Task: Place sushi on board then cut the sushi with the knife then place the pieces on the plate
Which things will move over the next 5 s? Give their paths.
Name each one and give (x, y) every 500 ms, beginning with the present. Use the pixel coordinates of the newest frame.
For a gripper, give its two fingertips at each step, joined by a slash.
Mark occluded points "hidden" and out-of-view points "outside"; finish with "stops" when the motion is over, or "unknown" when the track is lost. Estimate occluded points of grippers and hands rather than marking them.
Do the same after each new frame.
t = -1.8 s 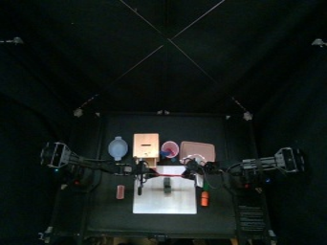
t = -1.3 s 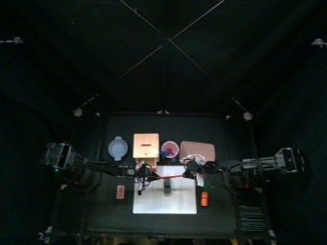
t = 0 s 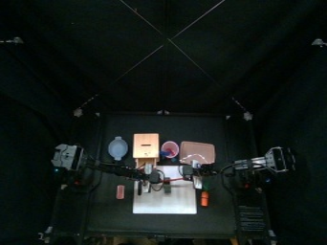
red knife: (173, 180) (173, 180) (172, 181) (170, 183) (171, 184) (173, 185) (173, 187) stops
left gripper: (163, 180)/(162, 182) (162, 180)/(162, 181) (162, 180)/(162, 182) (162, 182)/(161, 184) (162, 183)/(161, 185) (162, 185)/(162, 187) (162, 187)/(162, 189) stops
right gripper: (183, 177)/(183, 180) (183, 178)/(183, 180) (182, 180)/(182, 182) (181, 182)/(181, 184) (181, 182)/(181, 184) (183, 183)/(183, 185) (183, 185)/(184, 187) (183, 185)/(183, 187) stops

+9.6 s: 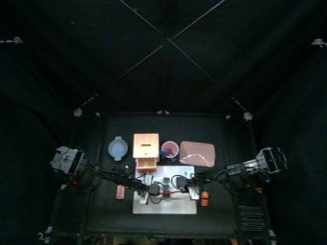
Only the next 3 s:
left gripper: (160, 193)/(159, 194) (160, 194)/(159, 195) (160, 195)/(159, 196) (160, 195)/(159, 197) (159, 194)/(158, 196) (160, 189)/(158, 195) (163, 185)/(162, 193)
right gripper: (181, 190)/(181, 192) (181, 192)/(181, 194) (181, 194)/(181, 196) (180, 194)/(181, 196) (181, 193)/(181, 195) (181, 189)/(181, 191) (189, 192)/(189, 194)

